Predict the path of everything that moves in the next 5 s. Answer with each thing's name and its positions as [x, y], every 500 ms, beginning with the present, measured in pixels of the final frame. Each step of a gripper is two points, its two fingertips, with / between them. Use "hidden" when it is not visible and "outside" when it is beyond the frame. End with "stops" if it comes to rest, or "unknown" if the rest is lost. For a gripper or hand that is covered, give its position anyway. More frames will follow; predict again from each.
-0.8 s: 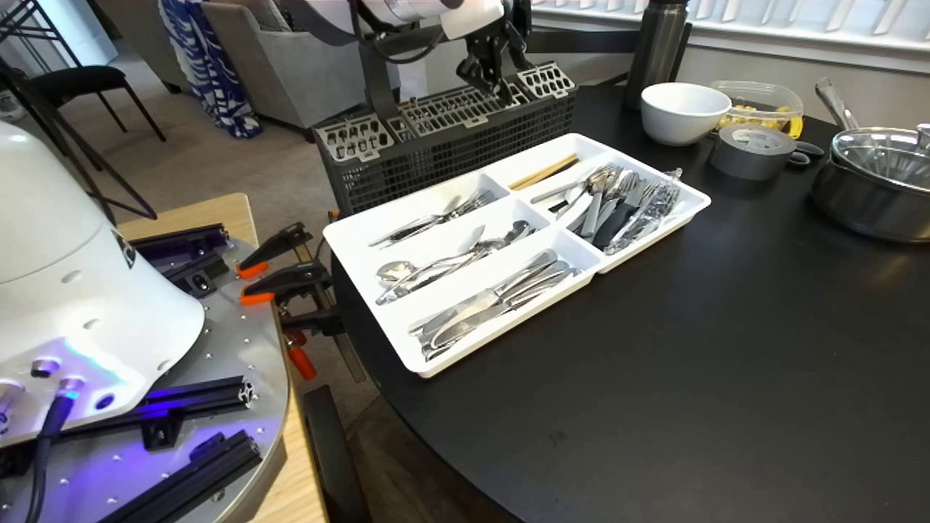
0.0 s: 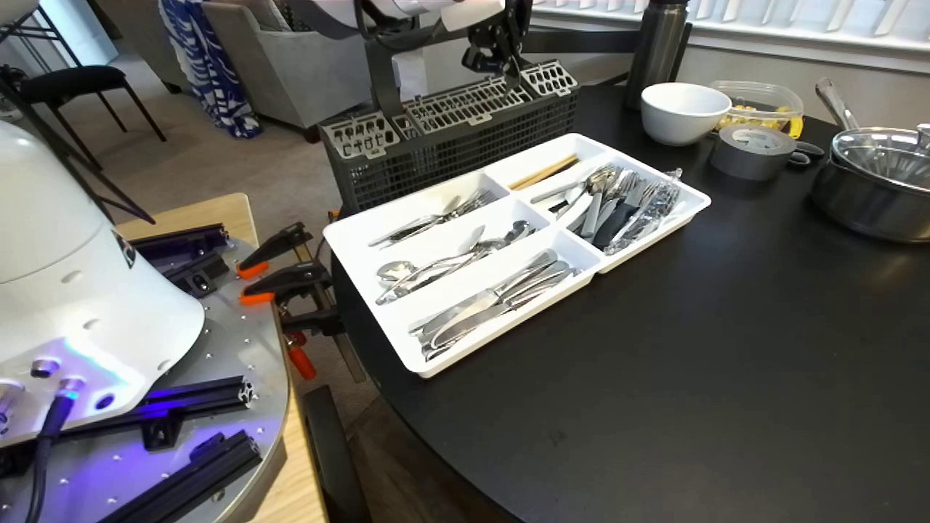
metal spoon: [523, 90] [526, 89] [529, 87] [538, 71] [549, 53] [555, 39] [541, 43] [525, 49] [491, 92] [475, 121] [461, 149]
dark grey cutlery basket: [452, 134] [455, 132] [459, 131] [463, 135] [467, 139] stops
gripper: [512, 73]/[515, 70] [510, 72]/[513, 69] [538, 59]/[541, 56] [585, 19]/[590, 16] outside outside outside outside [518, 39]/[523, 36] [484, 97]/[489, 96] [478, 125]/[483, 125]

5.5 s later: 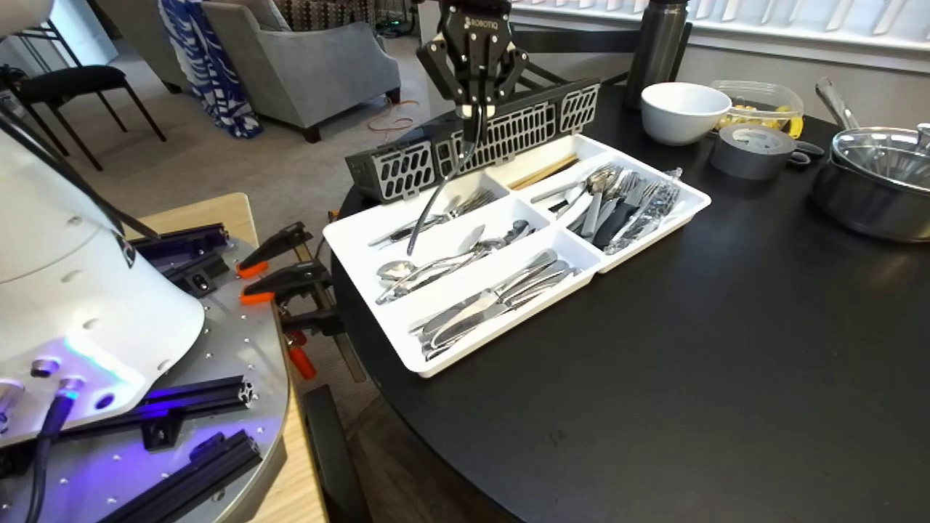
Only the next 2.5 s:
metal spoon: [446, 179] [442, 213] [437, 247] [434, 266] stops
gripper: [476, 142]/[480, 142] [469, 144]/[496, 144] [466, 130]/[521, 128] [477, 114]/[542, 109] stops

